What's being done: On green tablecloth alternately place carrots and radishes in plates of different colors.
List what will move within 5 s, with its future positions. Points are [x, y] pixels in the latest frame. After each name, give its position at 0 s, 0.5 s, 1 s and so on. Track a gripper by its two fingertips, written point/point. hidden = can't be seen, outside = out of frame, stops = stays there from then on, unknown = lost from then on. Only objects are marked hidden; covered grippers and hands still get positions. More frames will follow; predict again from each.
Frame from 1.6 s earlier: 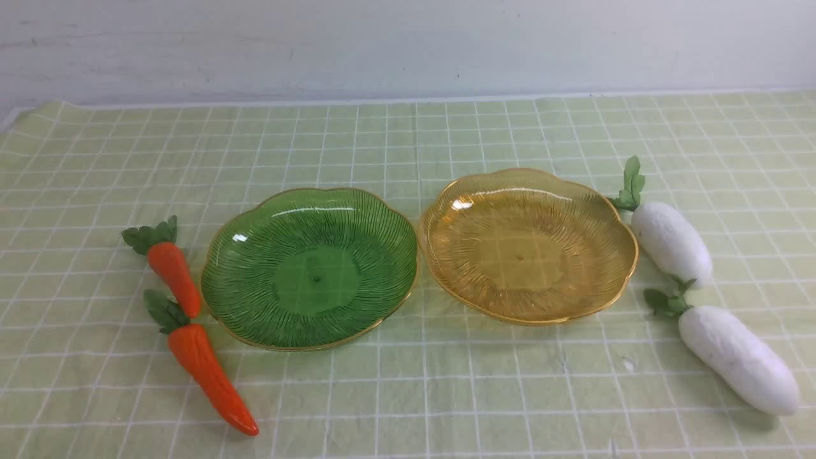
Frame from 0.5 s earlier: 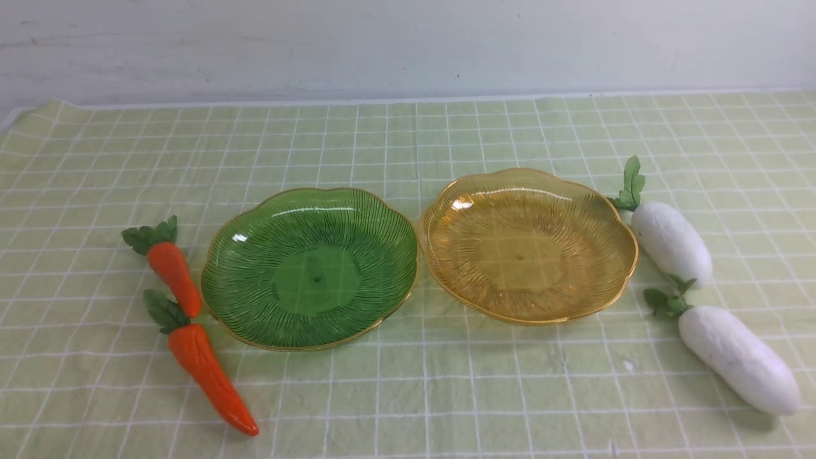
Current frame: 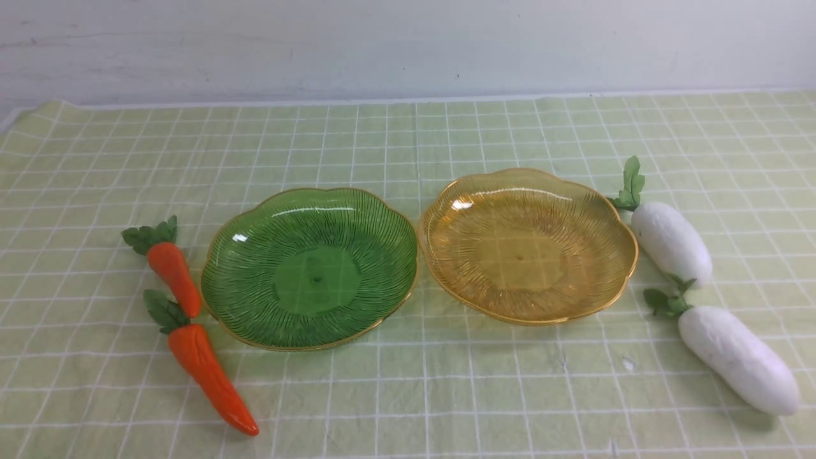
white radish: [732, 353] [732, 353] [732, 353] [732, 353] [732, 353] [728, 355] [683, 308] [609, 227] [546, 209] [501, 261] [530, 250]
robot's left gripper: outside outside [103, 442]/[103, 442] outside outside outside stops
robot's right gripper: outside outside outside outside [777, 356]/[806, 356] [721, 363]/[790, 353] [723, 357]/[777, 353] [624, 253]/[667, 253] [531, 237]/[569, 228] [565, 215]/[618, 210] [676, 208]/[727, 201]

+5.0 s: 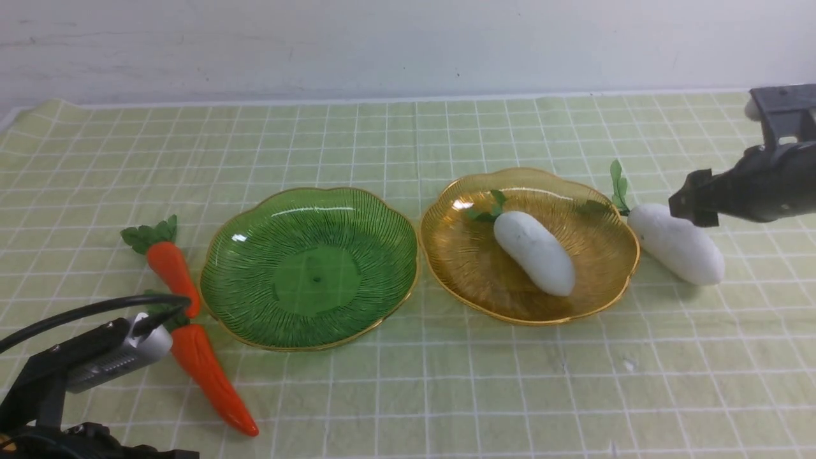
white radish: [530, 250] [523, 254] [516, 258] stops
white radish: [672, 240] [682, 208] [682, 186] [641, 205] [601, 224] [568, 240] [564, 242] stops
robot's left gripper: outside outside outside outside outside outside outside [174, 454]/[177, 453] [125, 428]/[164, 415] [165, 384]/[207, 365] [183, 381]/[190, 378]
robot's right gripper: [676, 208]/[727, 201] [658, 268]/[699, 263] [699, 192]/[737, 182] [590, 233]/[622, 231] [567, 230]/[617, 226] [608, 180]/[639, 177] [747, 231]/[749, 230] outside outside stops

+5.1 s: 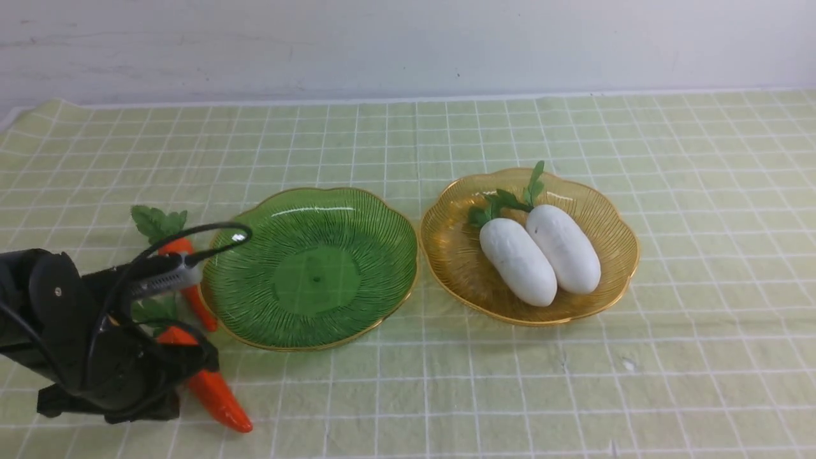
orange carrot: [195, 366] [201, 363] [190, 374] [190, 373] [241, 320] [293, 266] [316, 264] [334, 270] stops
robot's left gripper: [175, 408]/[176, 408] [165, 388]/[192, 381] [181, 390]/[223, 374] [126, 417]/[152, 415] [164, 281]/[189, 275] [258, 223]/[286, 212] [213, 207]/[244, 186] [124, 232]/[154, 205] [133, 253]/[164, 230] [155, 253]/[188, 236] [158, 262]/[192, 245]

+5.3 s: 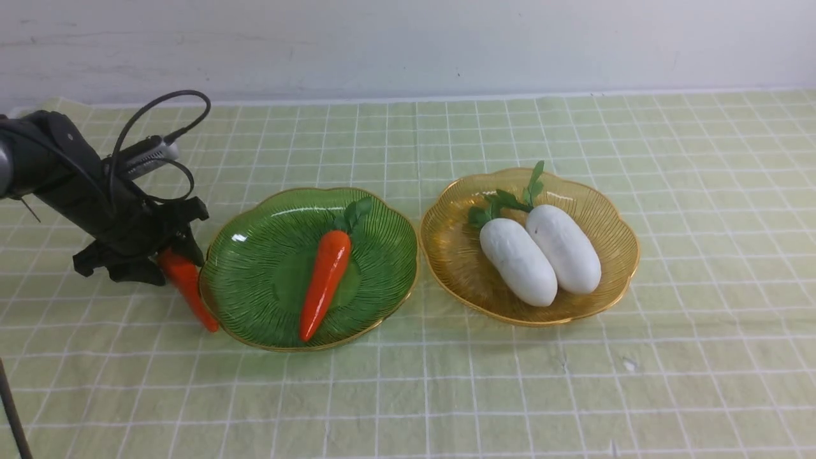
orange carrot: [177, 268] [138, 212] [259, 241] [292, 270] stops
robot's left gripper: [167, 276]/[200, 261] [130, 205]/[159, 199] [253, 236]/[280, 237] [253, 243]/[292, 246] [273, 244]/[278, 244] [316, 240]/[316, 240] [313, 143]/[313, 143] [301, 95]/[301, 95] [291, 83]/[291, 83] [189, 116]/[189, 116] [131, 114]/[131, 114]

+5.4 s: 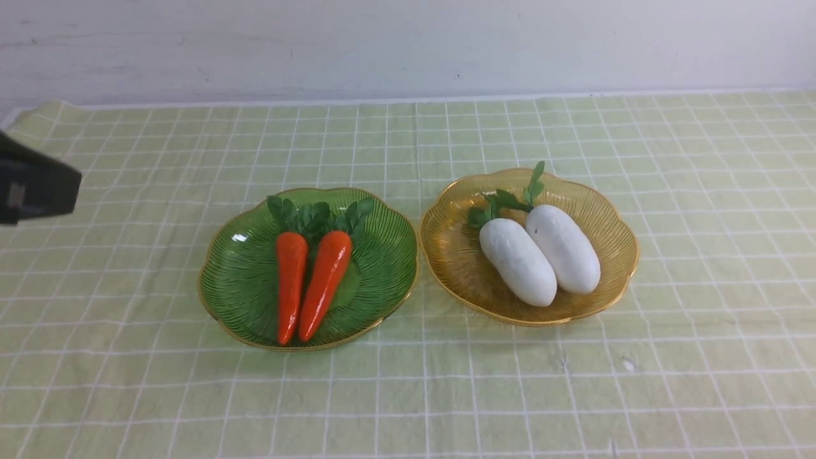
robot's left gripper: [66, 180]/[66, 180] outside outside outside outside outside [58, 432]/[58, 432] outside outside stops

